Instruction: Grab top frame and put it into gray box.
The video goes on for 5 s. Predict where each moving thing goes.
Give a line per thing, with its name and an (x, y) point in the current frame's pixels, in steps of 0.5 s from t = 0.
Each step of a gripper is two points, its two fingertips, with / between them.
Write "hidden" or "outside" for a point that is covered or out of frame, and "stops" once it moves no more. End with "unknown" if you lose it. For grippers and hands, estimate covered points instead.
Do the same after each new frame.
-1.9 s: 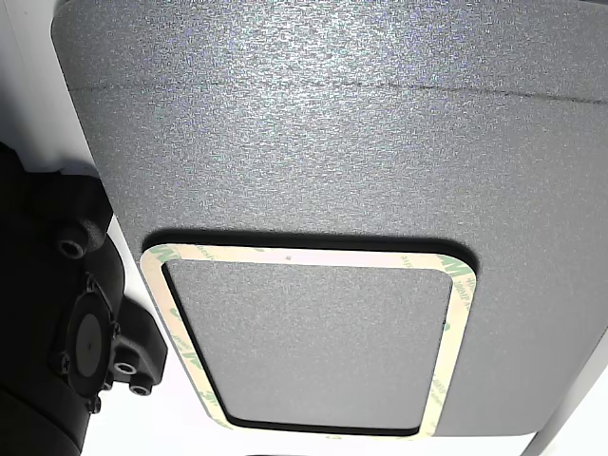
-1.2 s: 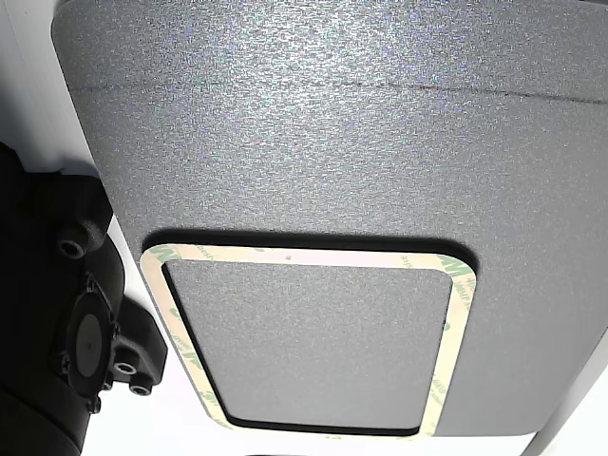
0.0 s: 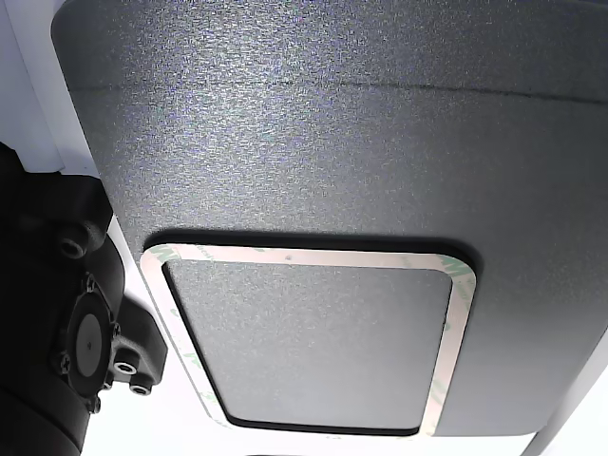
black robot gripper: outside outside (405, 412)/(499, 428) (411, 367)/(509, 379) (414, 329)/(514, 337) (409, 323)/(498, 328) (414, 319)/(489, 322) (420, 314)/(481, 317) (424, 312)/(477, 313) outside outside

